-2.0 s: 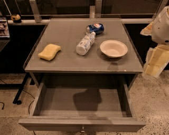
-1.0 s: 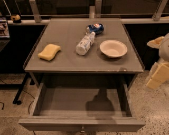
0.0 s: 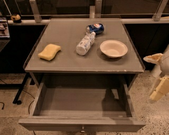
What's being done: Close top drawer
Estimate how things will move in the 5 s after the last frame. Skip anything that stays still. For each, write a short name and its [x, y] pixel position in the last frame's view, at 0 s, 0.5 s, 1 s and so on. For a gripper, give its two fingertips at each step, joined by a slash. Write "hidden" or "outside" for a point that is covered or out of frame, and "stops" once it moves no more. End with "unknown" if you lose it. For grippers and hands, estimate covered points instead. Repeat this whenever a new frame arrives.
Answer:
robot gripper: [143, 59]/[150, 102] [141, 62]/[147, 108] [140, 77]/[141, 122] [137, 82]/[137, 126] [134, 84]/[135, 129] [132, 91]/[131, 125] [129, 100]/[128, 115] [129, 104]/[128, 110] [128, 105]/[128, 107] [126, 111]/[126, 113] [123, 118]/[123, 120]

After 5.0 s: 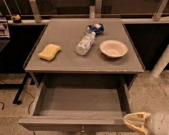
gray wooden top drawer: [83, 103] [83, 103] [83, 103] [83, 103] [83, 103] [83, 102] [83, 101] [83, 96] [84, 90] [84, 86] [84, 83]
robot gripper: [123, 118]/[123, 120] [115, 121]/[115, 123] [115, 121]/[115, 123] [116, 122]/[116, 124] [117, 123]/[117, 125] [117, 124]/[117, 126] [117, 124]/[117, 126] [115, 119]/[115, 121] [114, 113]/[114, 114] [113, 106]/[113, 108] [112, 102]/[112, 103]

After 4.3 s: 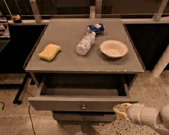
gray wooden top drawer: [84, 86] [84, 84] [84, 81] [84, 78] [84, 77] stops
robot gripper: [113, 107]/[113, 109] [113, 103]/[113, 105] [112, 99]/[112, 101] [111, 96]/[111, 97] [110, 94]/[110, 96] [109, 93]/[109, 95] [109, 93]/[109, 94] [110, 96]/[110, 98] [117, 112]/[117, 114] stops

